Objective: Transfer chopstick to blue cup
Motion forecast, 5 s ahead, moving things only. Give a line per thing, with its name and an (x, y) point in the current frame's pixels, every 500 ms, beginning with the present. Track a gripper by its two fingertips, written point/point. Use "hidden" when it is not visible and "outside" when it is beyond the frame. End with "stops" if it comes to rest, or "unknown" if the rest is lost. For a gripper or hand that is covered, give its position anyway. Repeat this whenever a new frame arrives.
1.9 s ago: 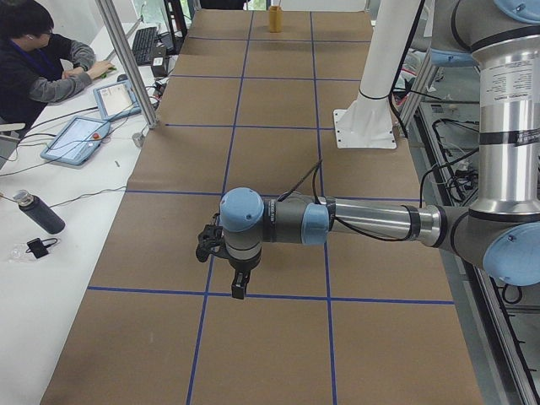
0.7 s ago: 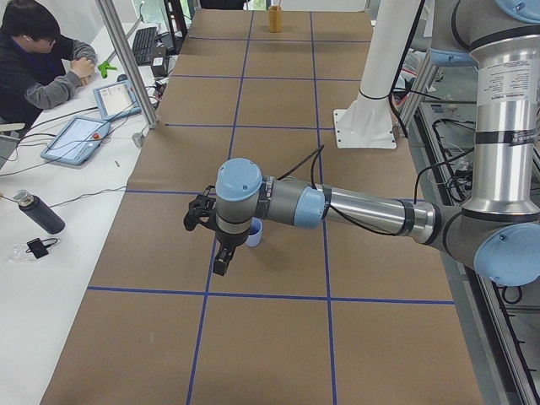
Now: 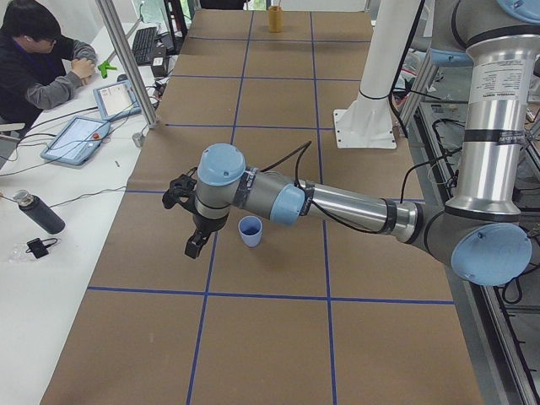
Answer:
blue cup: (251, 231) (251, 231) (251, 231) (251, 231) (251, 231) (251, 230) hidden hidden (262, 116) (267, 116) (271, 116)
left gripper: (191, 257)/(194, 254) (210, 257)/(214, 251) (229, 256)/(233, 249) (234, 253)/(238, 246) (236, 248)/(239, 243) (237, 232)/(240, 229) (238, 197)/(242, 194) (247, 163)/(249, 159) (259, 128)/(260, 124) (266, 120)/(267, 116) (261, 128)/(263, 125)

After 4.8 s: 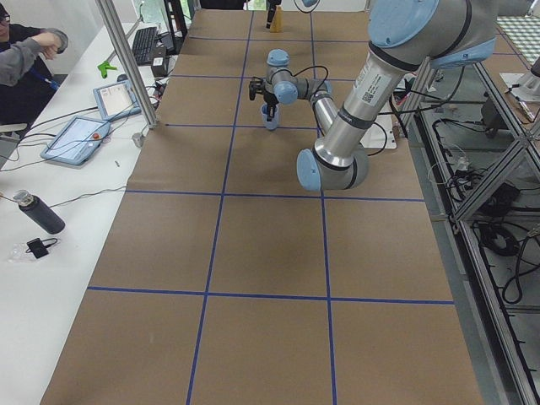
left gripper: (269, 121)/(271, 116) (247, 141)/(250, 140) (224, 161)/(230, 163) (206, 188)/(213, 192) (200, 233)/(208, 236) (200, 269)/(209, 270) (204, 293)/(213, 292) stops
right gripper: (267, 29)/(270, 27) (267, 23)/(269, 22) (266, 18)/(269, 17) (266, 13)/(268, 13) outside outside outside outside outside outside outside

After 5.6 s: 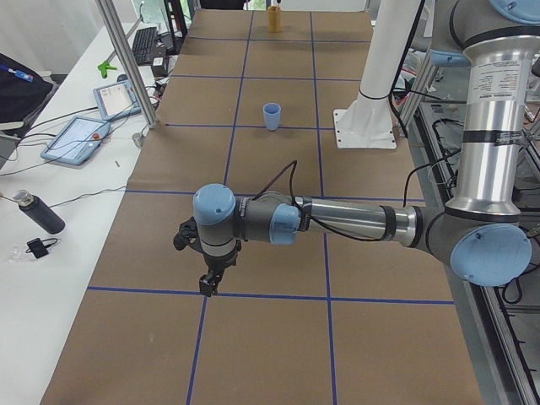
pink chopstick: (275, 8) (274, 6) (273, 5) hidden hidden hidden (245, 13) (251, 34) (258, 56) (265, 78) (270, 85)
left gripper: (205, 295)/(213, 294) (205, 296)/(213, 295) (206, 297)/(214, 296) (208, 298)/(216, 297) (210, 301)/(218, 299) (218, 307)/(224, 304) (226, 314)/(230, 309) (227, 315)/(232, 311) (229, 317)/(233, 312) stops

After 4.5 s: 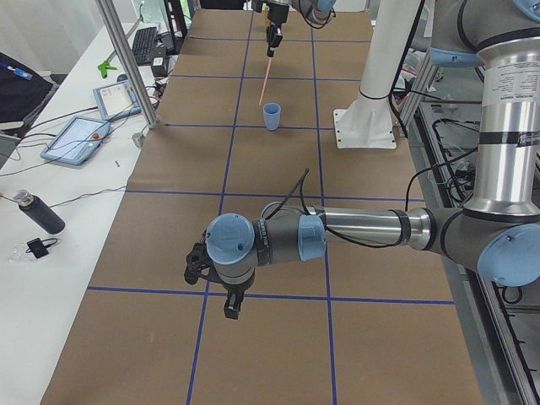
pink chopstick: (266, 79) (271, 85) (276, 91) (277, 95) (278, 99) (278, 102) stops
left gripper: (230, 318)/(235, 314) (231, 319)/(235, 315) (232, 320)/(236, 315) (233, 319)/(236, 315) (234, 318)/(236, 314) (235, 317)/(236, 312) (226, 309)/(227, 305) (227, 306)/(228, 302) (233, 306)/(234, 302) (239, 307)/(239, 303) (243, 308)/(244, 304)
right gripper: (269, 57)/(272, 56) (274, 63)/(276, 62) (278, 70)/(280, 68) (269, 60)/(270, 58) (255, 46)/(256, 44) (242, 33)/(243, 30) outside outside outside outside outside

